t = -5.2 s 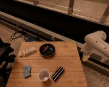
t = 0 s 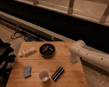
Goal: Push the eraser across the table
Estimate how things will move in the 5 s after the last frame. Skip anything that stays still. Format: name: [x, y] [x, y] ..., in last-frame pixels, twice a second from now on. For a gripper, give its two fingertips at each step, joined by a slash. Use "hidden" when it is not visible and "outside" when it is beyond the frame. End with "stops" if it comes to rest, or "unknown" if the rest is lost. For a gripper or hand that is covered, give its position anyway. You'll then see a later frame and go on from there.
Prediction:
black eraser with white stripes: [58, 74] [58, 74] [58, 74] [58, 74] [58, 74] [56, 74] [55, 74] [53, 74] [51, 74] [50, 74] [48, 74]
robot's right gripper: [72, 66]/[72, 65] [71, 72]/[71, 71] [68, 71]/[68, 70] [67, 71]/[67, 70] [66, 71]/[66, 70] [66, 73]/[66, 72] [64, 76]/[64, 75] [62, 78]/[60, 74] [56, 74]/[55, 74] [52, 74]/[52, 73] [51, 73]/[51, 73]

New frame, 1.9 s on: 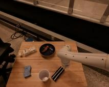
black eraser with white stripes: [58, 74] [56, 74] [55, 74] [53, 74] [52, 74] [50, 74] [48, 74] [48, 74] stops
translucent plastic cup: [44, 75] [44, 76] [44, 76] [43, 76] [43, 76] [43, 76] [43, 76] stops
robot's right gripper: [66, 71]/[65, 70] [66, 72]/[66, 71] [65, 75]/[65, 74] [62, 79]/[60, 75] [56, 75]/[56, 74] [53, 74]/[52, 73] [51, 73]/[51, 73] [51, 73]/[50, 72] [50, 73]/[50, 72] [50, 73]/[50, 72] [51, 72]/[51, 71]

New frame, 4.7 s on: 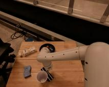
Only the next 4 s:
black eraser with white stripes: [47, 74] [47, 74] [47, 74] [47, 74] [42, 73] [38, 72] [37, 72] [36, 72] [36, 72]
translucent plastic cup: [42, 77] [42, 77] [42, 77] [42, 77] [36, 78] [33, 79] stops
robot's right gripper: [50, 73]/[50, 72] [53, 72]/[52, 71] [56, 75]/[55, 74] [55, 79]/[54, 78] [46, 78]/[46, 77] [43, 74]/[42, 73] [42, 71]/[41, 71] [40, 70]/[40, 70] [40, 67]/[38, 66]

